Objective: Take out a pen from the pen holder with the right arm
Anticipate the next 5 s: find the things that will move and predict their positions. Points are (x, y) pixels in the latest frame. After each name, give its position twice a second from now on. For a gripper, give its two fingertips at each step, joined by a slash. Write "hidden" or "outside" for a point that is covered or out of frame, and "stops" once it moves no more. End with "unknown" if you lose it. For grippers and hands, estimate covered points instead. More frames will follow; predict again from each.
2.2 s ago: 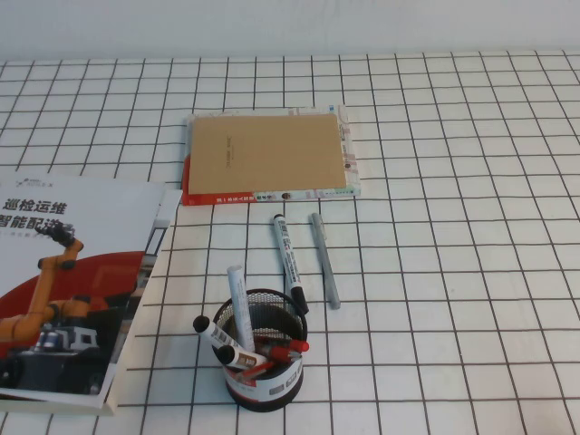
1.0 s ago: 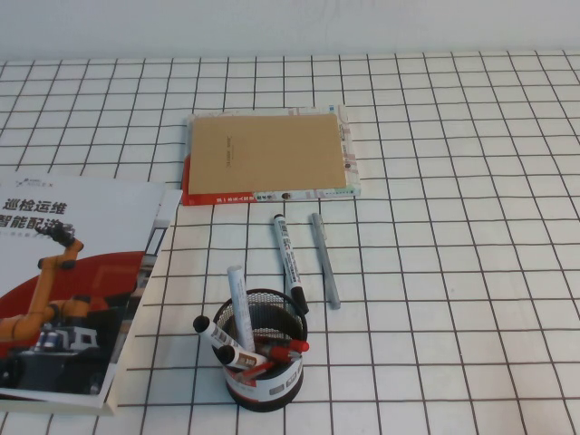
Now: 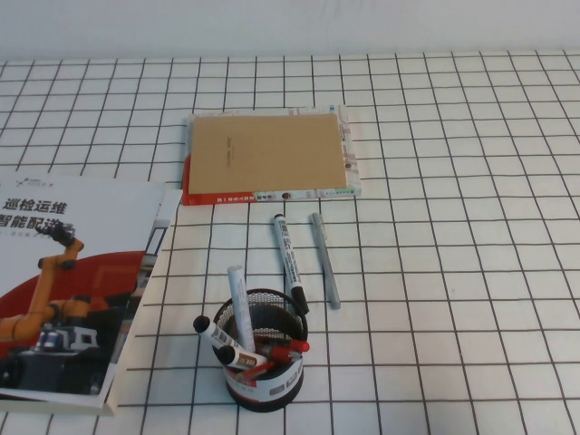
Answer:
white pen: (243, 321) (243, 321) (243, 321) (243, 321) (243, 321) (243, 321) (243, 321) (247, 324) (259, 309) (284, 265) (309, 221)
white marker with black end: (232, 350) (232, 350) (232, 350) (232, 350) (232, 350) (232, 350) (232, 350) (232, 350) (234, 346) (239, 336) (244, 326)
black robot gripper: outside outside (339, 317)/(326, 245) (285, 321)/(275, 263) (230, 325)/(223, 281) (208, 317)/(205, 282) (208, 303)/(210, 273) (208, 304)/(219, 274) (220, 285)/(234, 255) (250, 233)/(255, 200) (281, 181)/(277, 145)

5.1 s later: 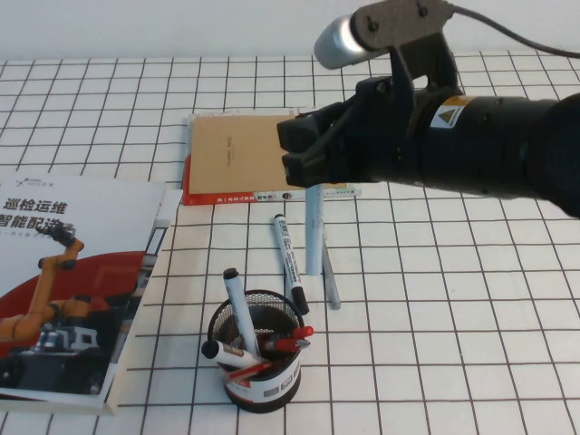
white pen: (314, 212) (318, 238) (318, 259) (311, 260) (314, 262) (305, 265) (298, 267) stops
white marker with black cap: (291, 264) (291, 264) (291, 264) (291, 264) (287, 264) (266, 267) (249, 269) stops
black robot gripper: (287, 170)/(282, 134) (290, 192)/(276, 162) (291, 209)/(270, 184) (286, 214)/(267, 187) (291, 215)/(272, 192) (315, 205)/(294, 186) (363, 220)/(347, 198) (476, 326)/(458, 283) outside outside outside

